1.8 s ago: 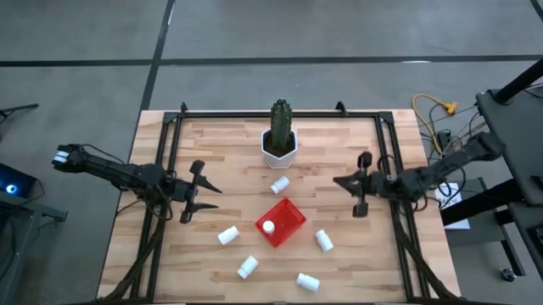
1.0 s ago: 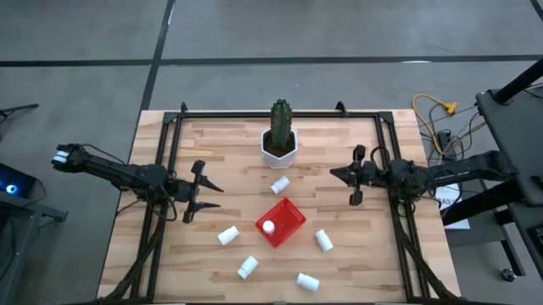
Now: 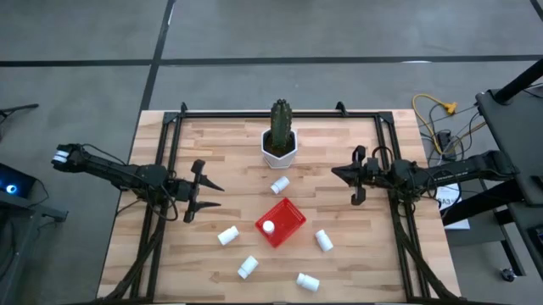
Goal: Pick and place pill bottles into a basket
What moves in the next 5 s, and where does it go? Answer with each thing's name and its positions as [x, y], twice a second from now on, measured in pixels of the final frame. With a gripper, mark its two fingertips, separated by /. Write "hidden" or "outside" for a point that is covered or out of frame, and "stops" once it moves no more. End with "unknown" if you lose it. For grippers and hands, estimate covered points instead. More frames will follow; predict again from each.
robot's left gripper: [223, 191]/[221, 203] [227, 194]/[225, 206] [235, 196]/[231, 210] [236, 197]/[231, 213] [233, 204]/[227, 219] [232, 216]/[228, 231] [229, 227]/[230, 241] [227, 231]/[231, 245] stops

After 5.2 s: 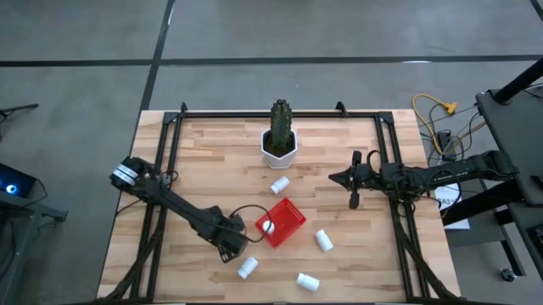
robot's left gripper: [223, 232]/[228, 244] [224, 233]/[229, 246] [224, 235]/[227, 243] [229, 237]/[230, 245] [237, 230]/[237, 239] [237, 226]/[237, 236] [235, 225]/[235, 235] [234, 224]/[234, 234] stops
robot's right gripper: [328, 177]/[328, 177] [328, 178]/[328, 178] [328, 178]/[328, 178] [328, 178]/[328, 178] [331, 187]/[331, 187] [317, 191]/[317, 190] [289, 198]/[287, 187] [278, 202]/[276, 190] [272, 208]/[269, 196] [273, 203]/[272, 193] [272, 200]/[271, 189]

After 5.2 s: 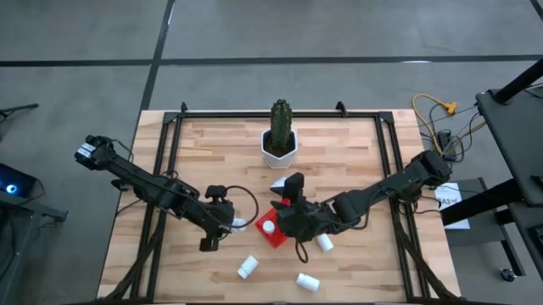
robot's right gripper: [271, 200]/[271, 188] [265, 218]/[262, 201] [261, 230]/[256, 213] [255, 234]/[249, 219] [248, 233]/[243, 219] [245, 235]/[240, 221] [243, 232]/[238, 218] [243, 231]/[238, 218] [243, 230]/[238, 218] stops

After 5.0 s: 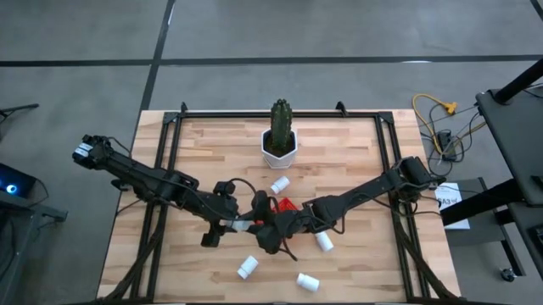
white pill bottle: [242, 225] [242, 223] [244, 217] [254, 207] [262, 198] hidden hidden hidden hidden [277, 214] [277, 216]
robot's left gripper: [240, 218]/[237, 231] [235, 215]/[233, 228] [223, 212]/[221, 225] [218, 212]/[217, 224] [214, 209]/[212, 221] stops
robot's right gripper: [242, 226]/[239, 218] [243, 224]/[241, 216] [247, 222]/[244, 214] [257, 209]/[255, 200] [270, 204]/[269, 195] [278, 213]/[278, 204] [284, 220]/[284, 211] [283, 222]/[282, 213] [280, 219]/[280, 211] stops

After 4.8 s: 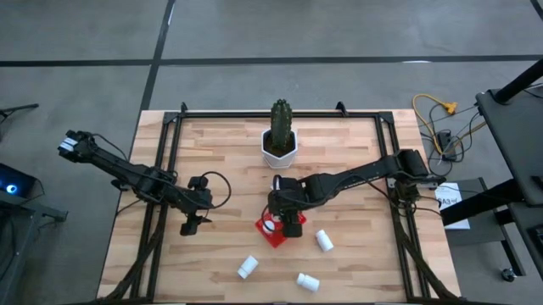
robot's left gripper: [214, 209]/[212, 221] [214, 209]/[212, 221] [214, 209]/[212, 221] [214, 209]/[212, 221] [214, 209]/[212, 221] [214, 209]/[212, 221] [214, 209]/[212, 221] [214, 209]/[211, 221] [215, 209]/[212, 221] [222, 205]/[218, 218] [225, 205]/[221, 217]
robot's right gripper: [280, 217]/[279, 209] [280, 216]/[280, 209] [279, 219]/[279, 211] [278, 218]/[278, 210] [278, 222]/[278, 215] [277, 223]/[276, 216] [275, 225]/[275, 214] [271, 225]/[270, 213] [278, 220]/[277, 208] [288, 209]/[288, 197] [303, 207]/[304, 194]

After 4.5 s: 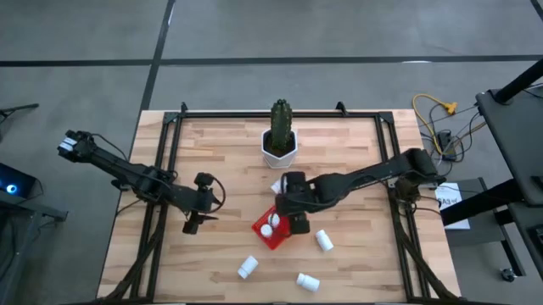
robot's left gripper: [222, 205]/[218, 218] [225, 205]/[221, 217] [227, 202]/[224, 215] [232, 194]/[230, 206] [237, 181]/[235, 193] [241, 194]/[237, 207] [241, 205]/[236, 216] [241, 206]/[236, 218] [240, 199]/[236, 211] stops
robot's right gripper: [287, 210]/[287, 197] [302, 206]/[304, 194] [306, 208]/[308, 196] [303, 203]/[305, 191] [303, 203]/[305, 191] [303, 203]/[305, 191] [303, 203]/[305, 191] [303, 203]/[305, 191] [302, 199]/[304, 187] [296, 191]/[296, 178] [287, 193]/[286, 181]

